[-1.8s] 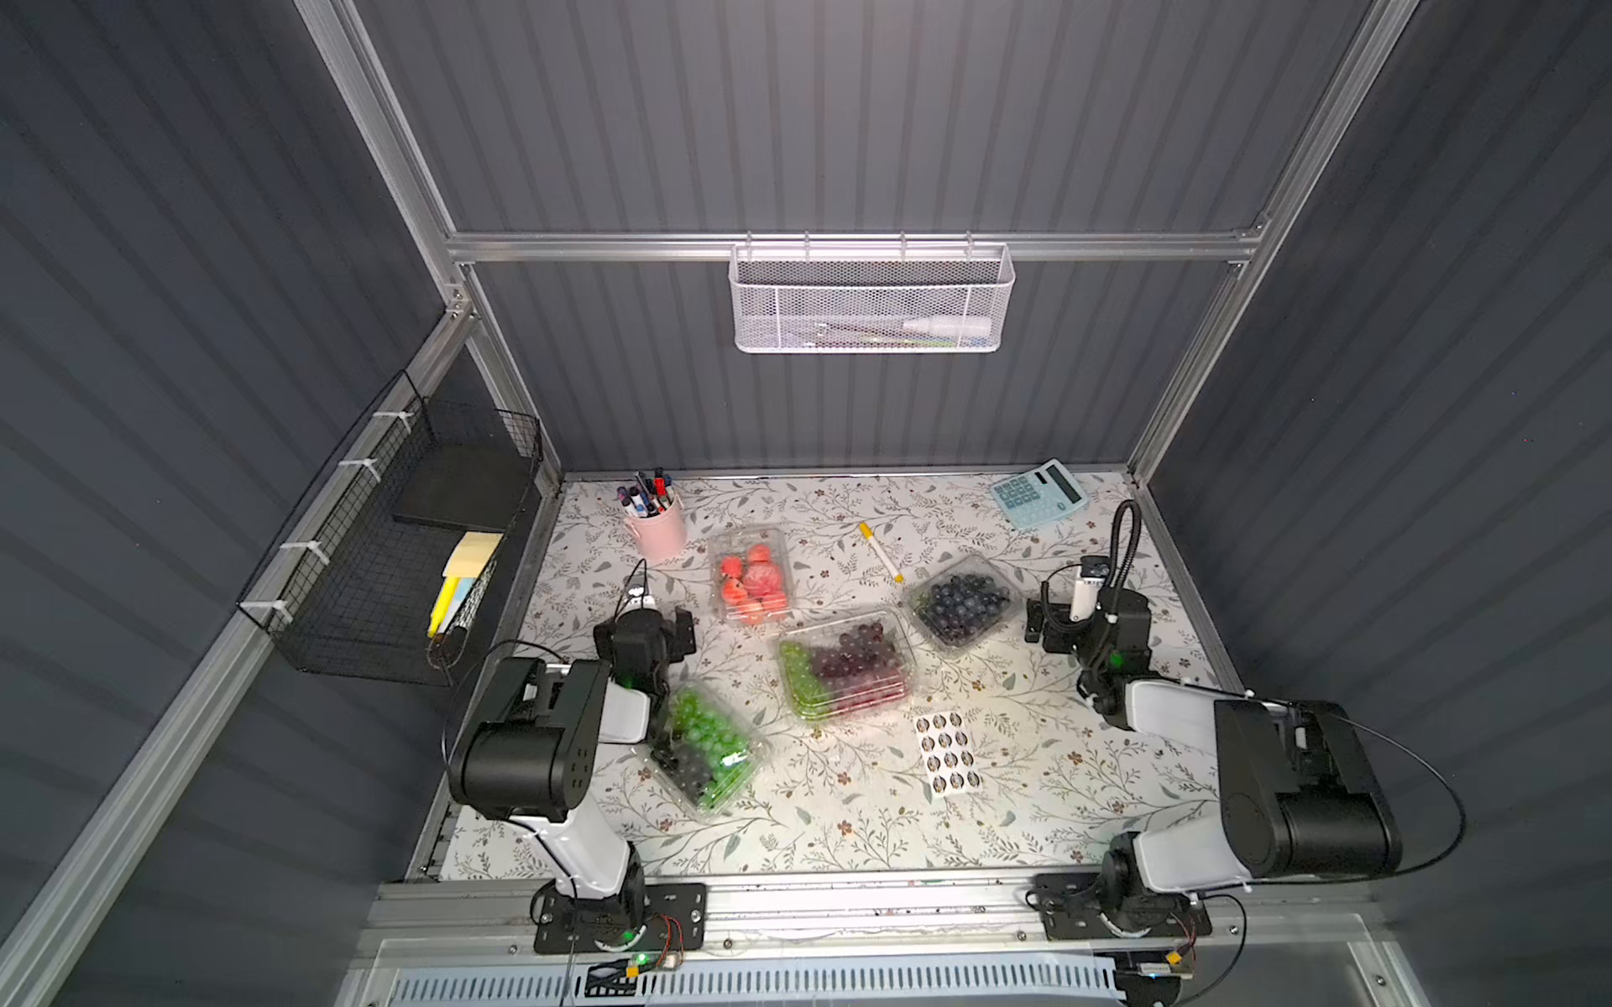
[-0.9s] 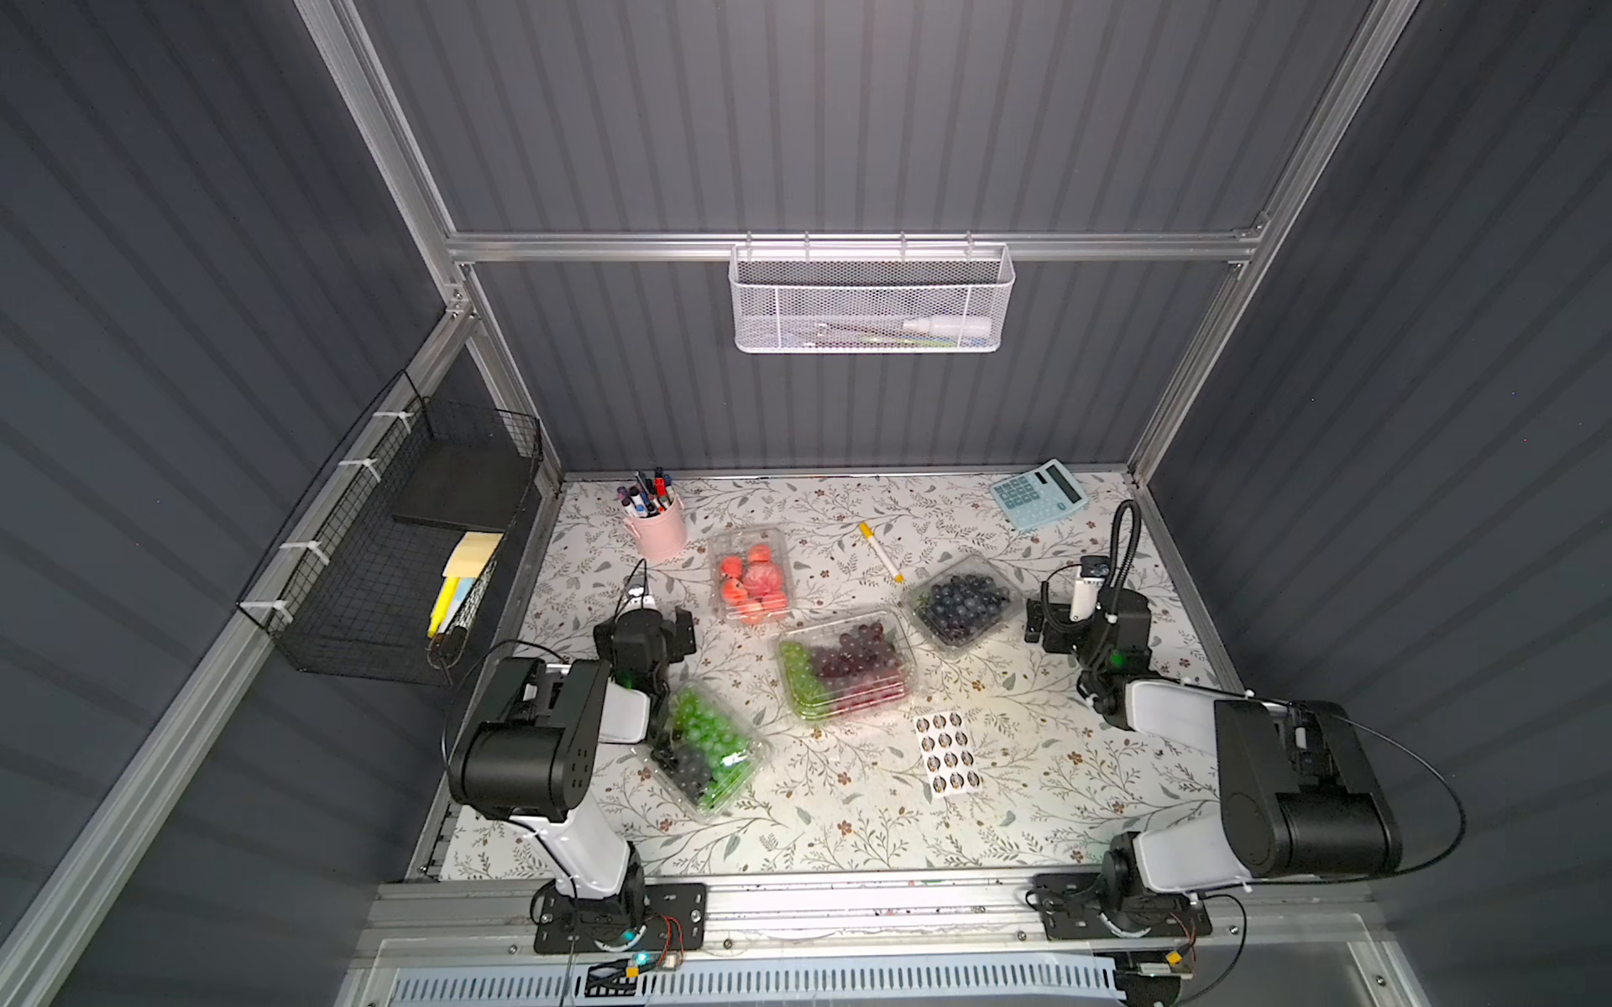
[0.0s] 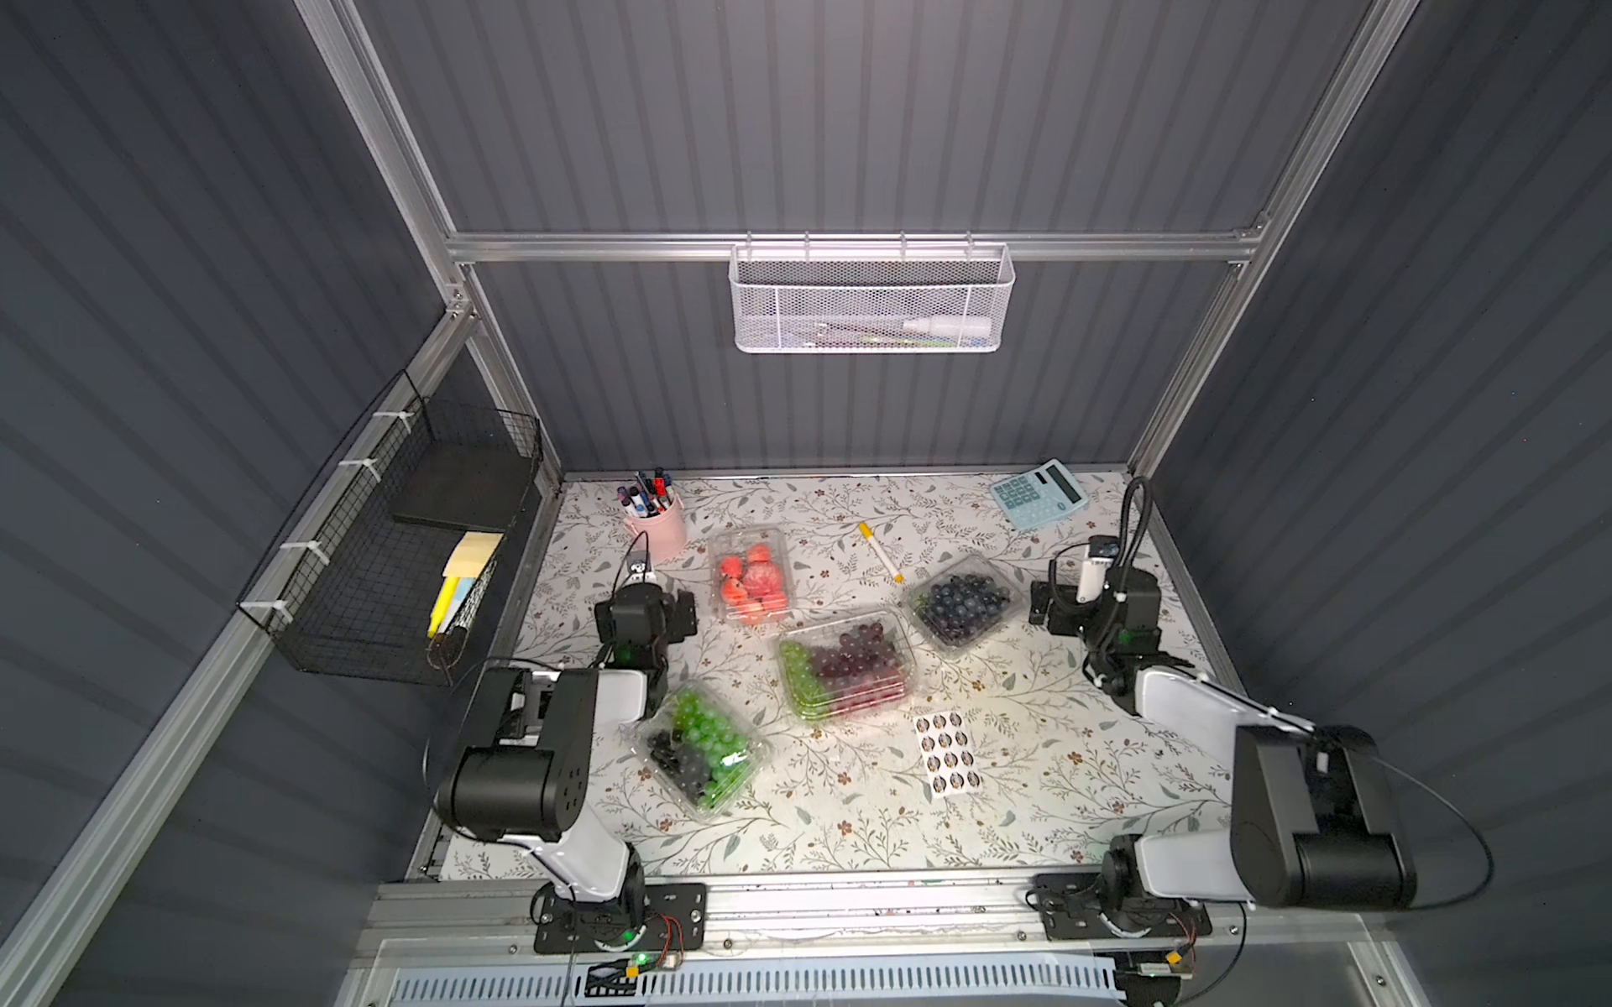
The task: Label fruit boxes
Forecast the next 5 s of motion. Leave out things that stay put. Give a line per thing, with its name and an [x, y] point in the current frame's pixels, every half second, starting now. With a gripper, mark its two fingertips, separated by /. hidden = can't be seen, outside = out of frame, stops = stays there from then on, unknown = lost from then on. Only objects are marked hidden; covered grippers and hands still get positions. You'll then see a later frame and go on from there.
white sheet of round stickers: [947, 753] [947, 753] [947, 753] [947, 753] [947, 753] [952, 756] [962, 758] [961, 741] [950, 712] [934, 697] [926, 691]
robot's left gripper: [616, 602]/[675, 595] [710, 561]/[768, 564] [735, 614]/[790, 614] [734, 634]/[789, 634] [732, 634]/[789, 635] [731, 630]/[788, 631] [732, 629]/[786, 630] [763, 627]/[805, 632] [831, 620]/[857, 640] [888, 648]/[906, 677] [904, 651]/[914, 670]
robot's right gripper: [1034, 585]/[1092, 590] [983, 609]/[1042, 615] [956, 759]/[1024, 754] [928, 768]/[987, 758] [917, 755]/[968, 748] [932, 752]/[962, 749] [959, 761]/[978, 760] [959, 748]/[975, 746] [946, 714]/[960, 708] [919, 698]/[932, 688] [906, 689]/[918, 678]

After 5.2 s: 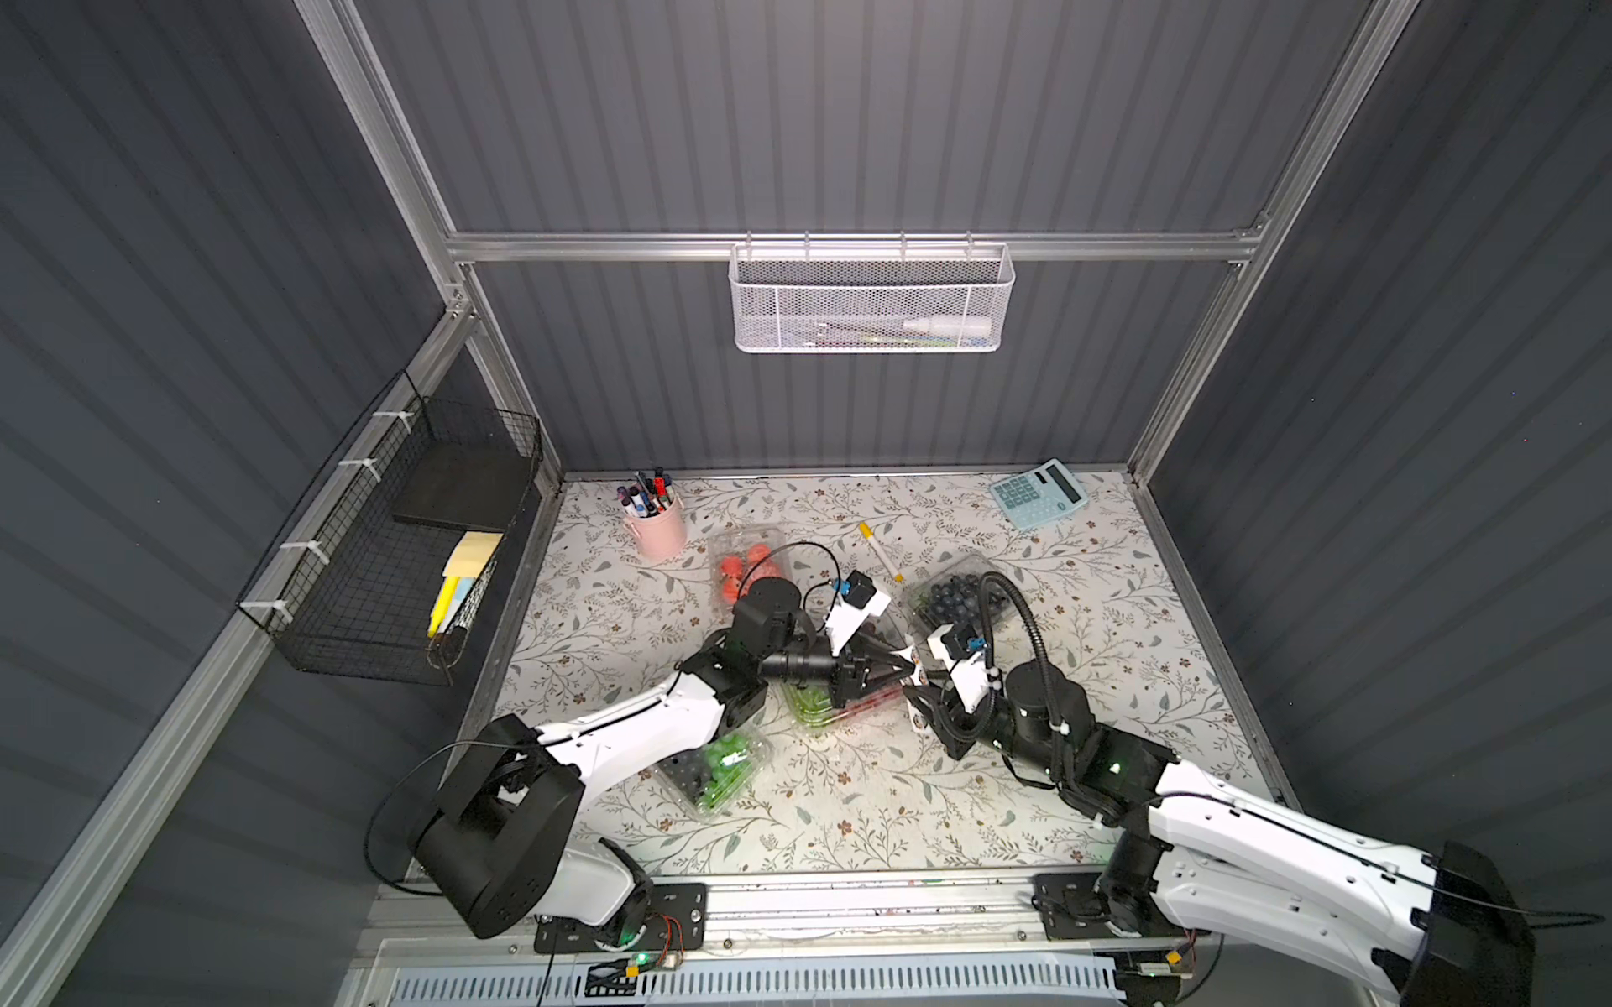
white sheet of round stickers: [924, 690] [906, 684] [898, 699] [898, 714] [907, 713] [907, 715] [912, 720] [912, 719] [907, 705] [899, 684] [899, 682]
robot's left gripper: [910, 660]/[914, 669] [904, 671]/[904, 673] [893, 703]/[893, 705] [894, 708]/[894, 710] [896, 702]/[896, 704] [896, 702]/[896, 704] [897, 704]/[897, 706] [903, 705]/[903, 707] [899, 697]/[899, 699] [890, 677]/[891, 679] [890, 677]/[891, 679]
robot's right gripper: [905, 688]/[917, 677] [904, 701]/[932, 660] [925, 716]/[935, 665] [921, 717]/[921, 683] [921, 718]/[920, 697] [923, 705]/[923, 704] [918, 708]/[918, 708] [914, 699]/[914, 699] [931, 684]/[937, 662] [942, 701]/[947, 678] [921, 693]/[925, 669]

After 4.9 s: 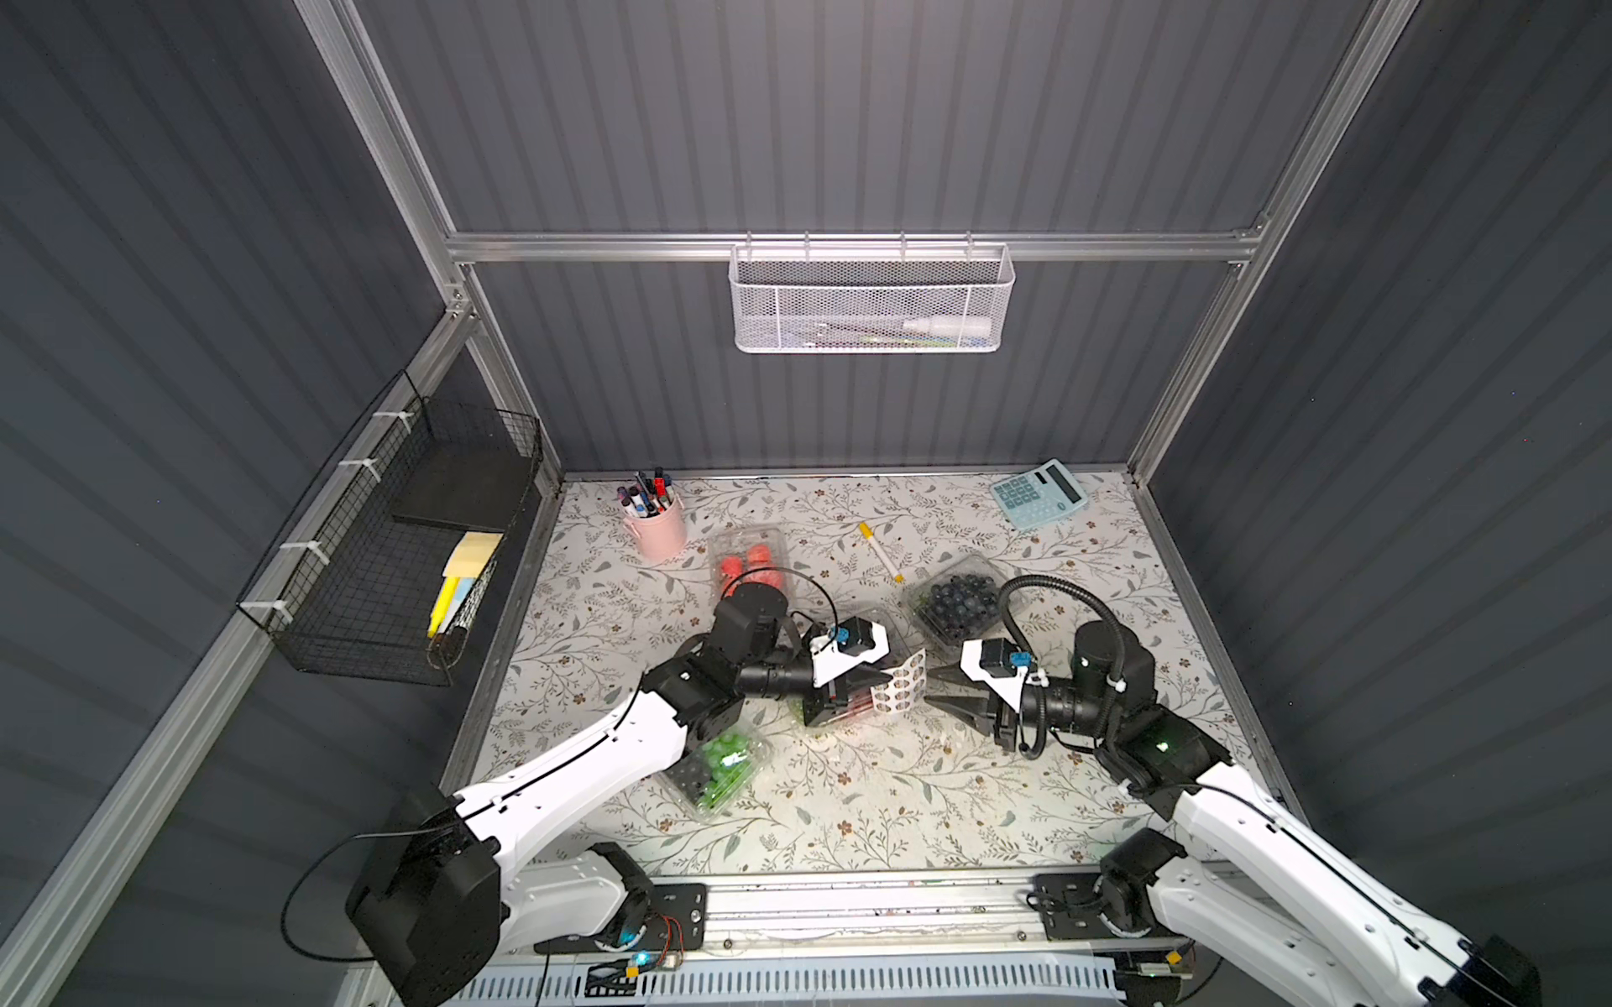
robot's right gripper: [926, 698]/[930, 675] [908, 682]/[911, 664] [906, 675]/[906, 674] [906, 681]/[906, 680] [906, 685]/[906, 684] [912, 672]/[912, 671] [909, 682]/[911, 667] [908, 675]/[908, 671] [907, 675]/[907, 675] [909, 666]/[909, 666] [909, 661]/[909, 661]

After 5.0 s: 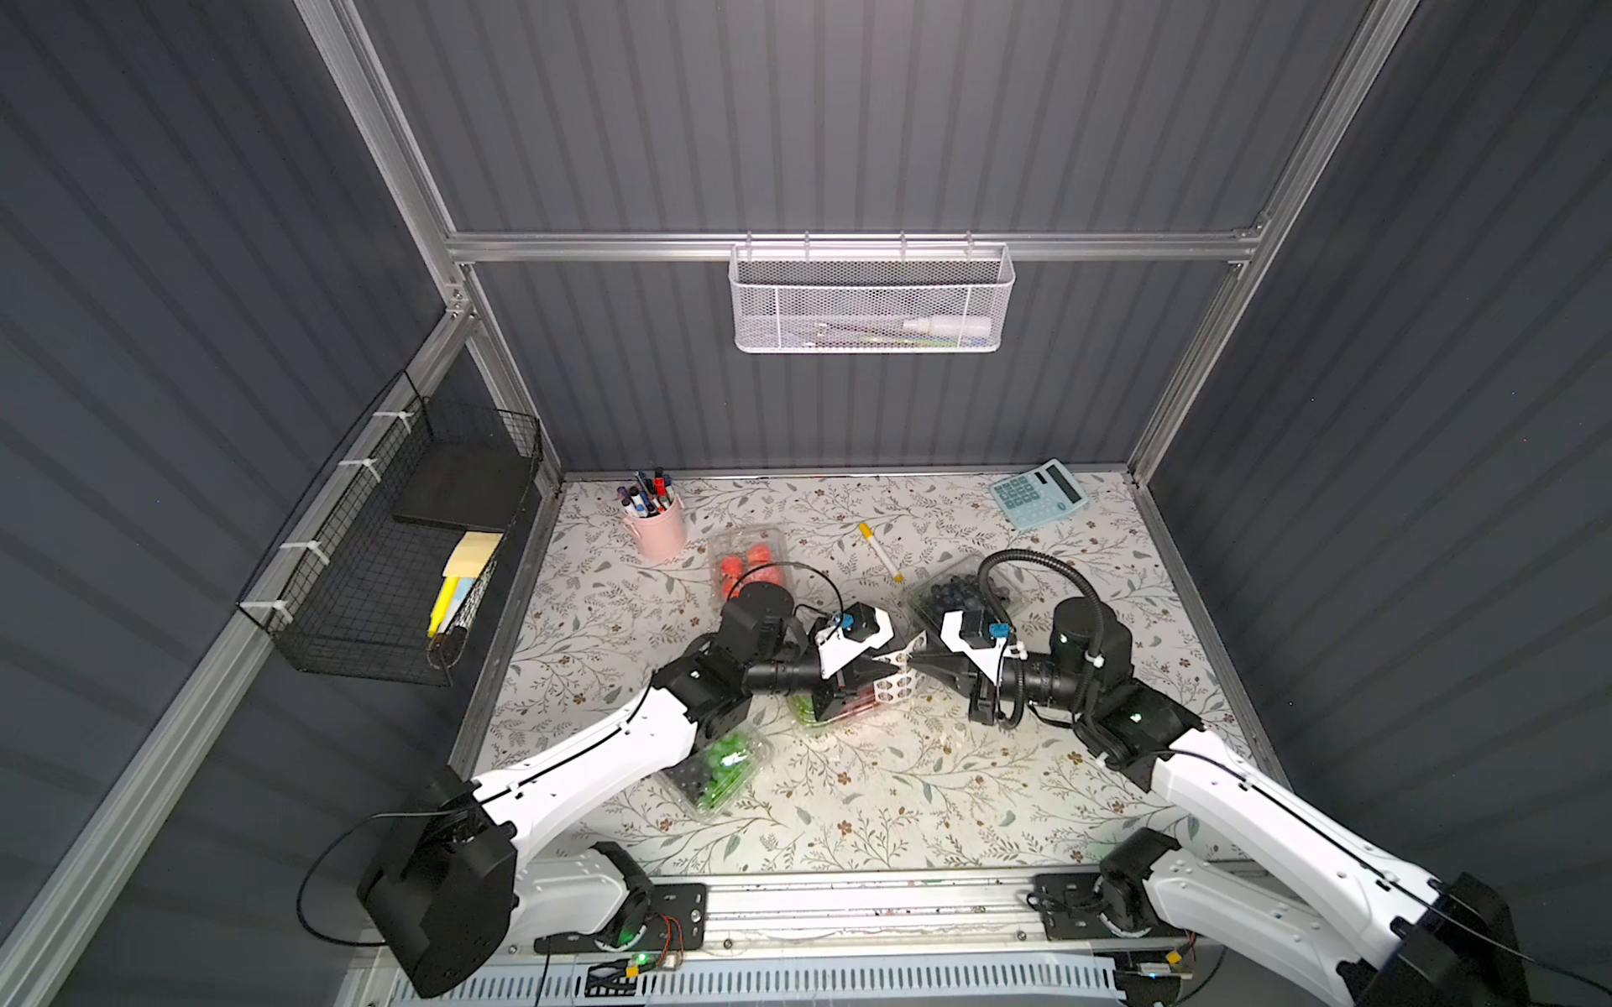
white sheet of round stickers: [894, 672] [892, 672] [894, 672] [892, 672] [891, 672] [887, 670] [909, 687] [929, 694] [899, 633] [860, 590] [849, 582]
robot's left gripper: [895, 667]/[896, 669] [894, 667]/[895, 668] [895, 667]/[895, 669] [895, 668]/[896, 670] [893, 664]/[894, 665] [890, 658]/[891, 660] [899, 669]/[900, 670] [932, 695]/[933, 696] [909, 612]/[910, 613] [855, 576]/[856, 577] [845, 570]/[846, 570]
robot's right gripper: [909, 661]/[909, 660] [910, 660]/[910, 659] [909, 662]/[912, 653] [907, 663]/[908, 662] [906, 665]/[906, 664] [905, 669]/[905, 668] [935, 636]/[935, 636] [979, 607]/[979, 607] [964, 605]/[964, 605] [946, 604]/[946, 604] [945, 605]/[945, 605]

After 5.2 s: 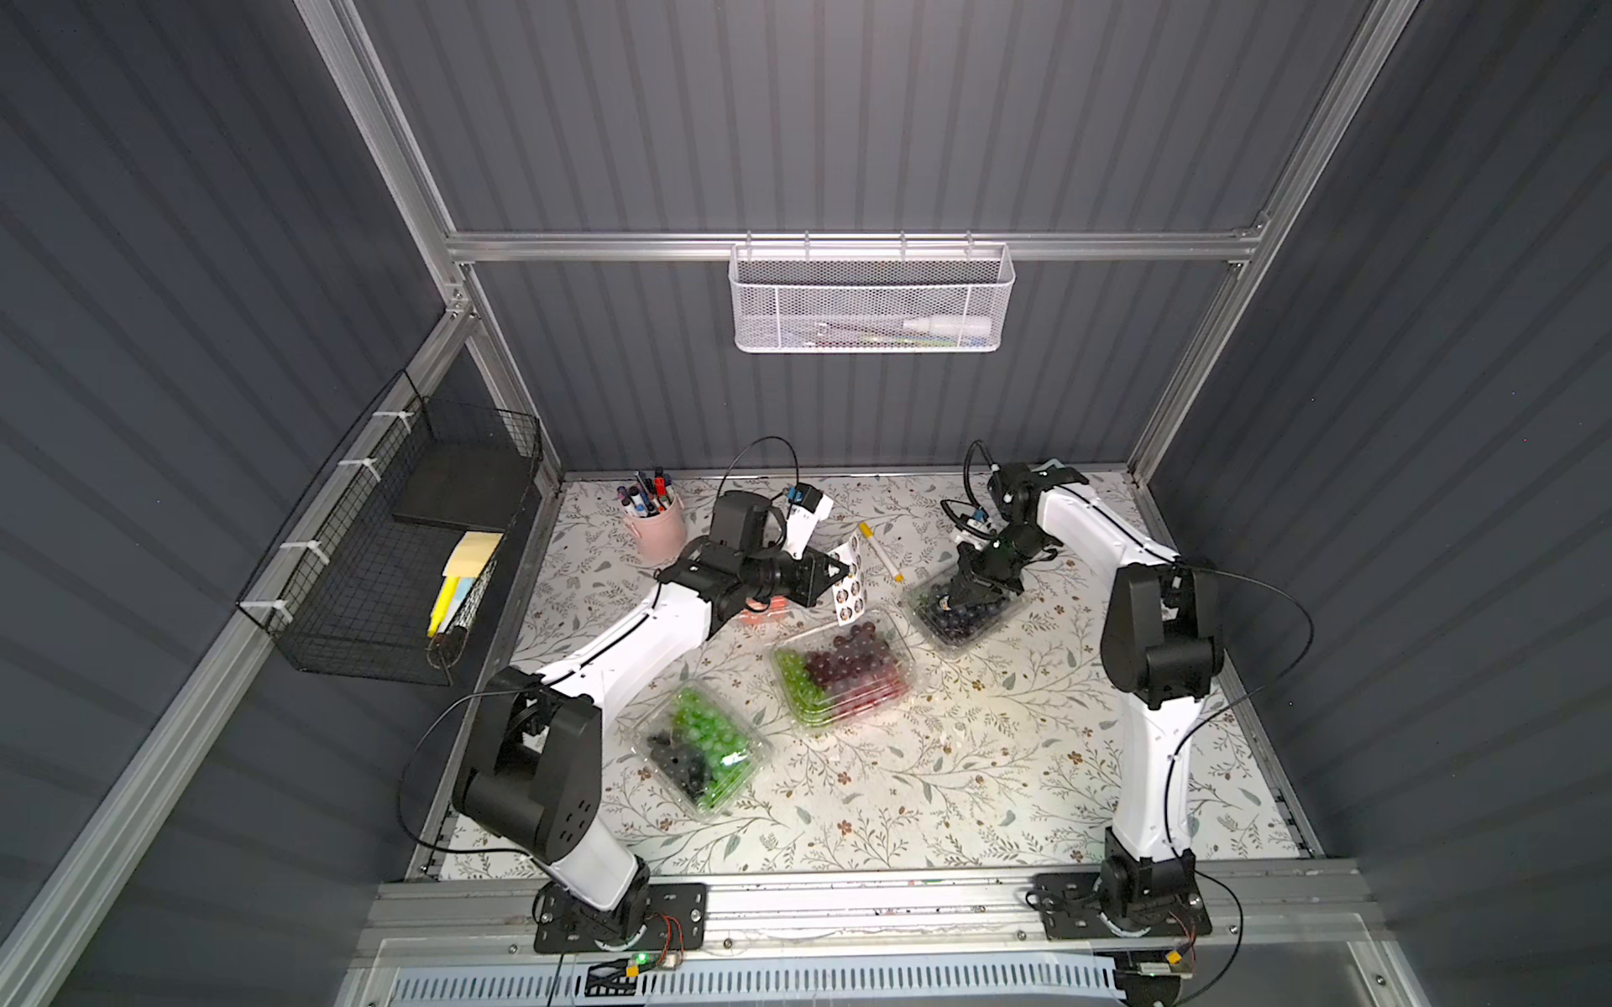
white sheet of round stickers: [849, 582] [846, 582] [849, 583] [860, 590] [874, 604] [884, 620] [895, 635] stops
robot's left gripper: [845, 570]/[846, 570] [843, 569]/[844, 569] [844, 569]/[845, 569] [856, 575]/[857, 576] [866, 596]/[866, 597] [879, 620]/[879, 621] [886, 626]/[886, 628] stops
robot's right gripper: [948, 606]/[948, 606] [951, 609]/[961, 611] [962, 602]/[973, 603] [962, 586]/[973, 587] [937, 612]/[949, 601] [924, 625]/[929, 599] [909, 633]/[908, 615] stops

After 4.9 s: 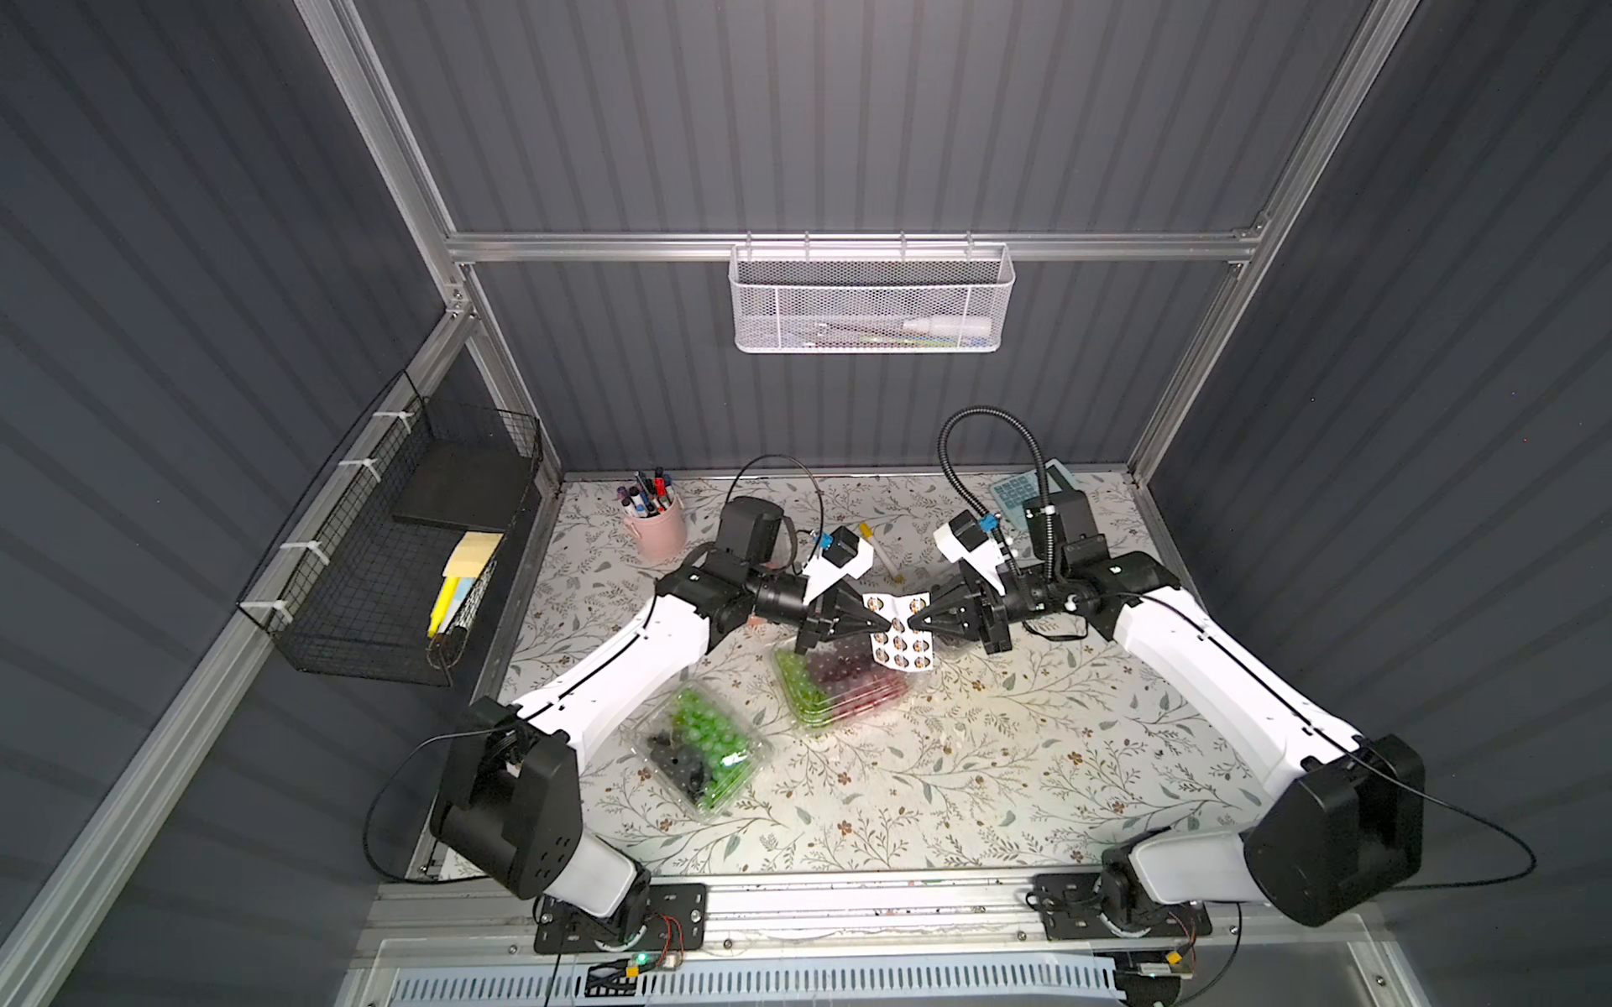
white sheet of round stickers: [899, 632] [903, 634] [905, 623] [902, 612] [901, 612] [899, 612] [899, 612] [903, 611] [918, 672] [944, 805] [947, 823]
robot's left gripper: [890, 625]/[890, 627] [896, 632]/[896, 634] [898, 623]/[898, 624] [893, 612]/[893, 613] [893, 612]/[893, 613] [893, 612]/[893, 613] [893, 610]/[894, 613] [892, 605]/[895, 618] [894, 593]/[897, 603] [885, 583]/[891, 593] [848, 584]/[866, 595]
robot's right gripper: [908, 623]/[908, 623] [905, 622]/[905, 622] [915, 621]/[916, 604] [946, 622]/[953, 601] [921, 621]/[925, 601] [906, 614]/[908, 601] [907, 606]/[907, 606] [908, 603]/[908, 603] [909, 603]/[909, 602] [915, 626]/[921, 615] [937, 758]/[975, 750]

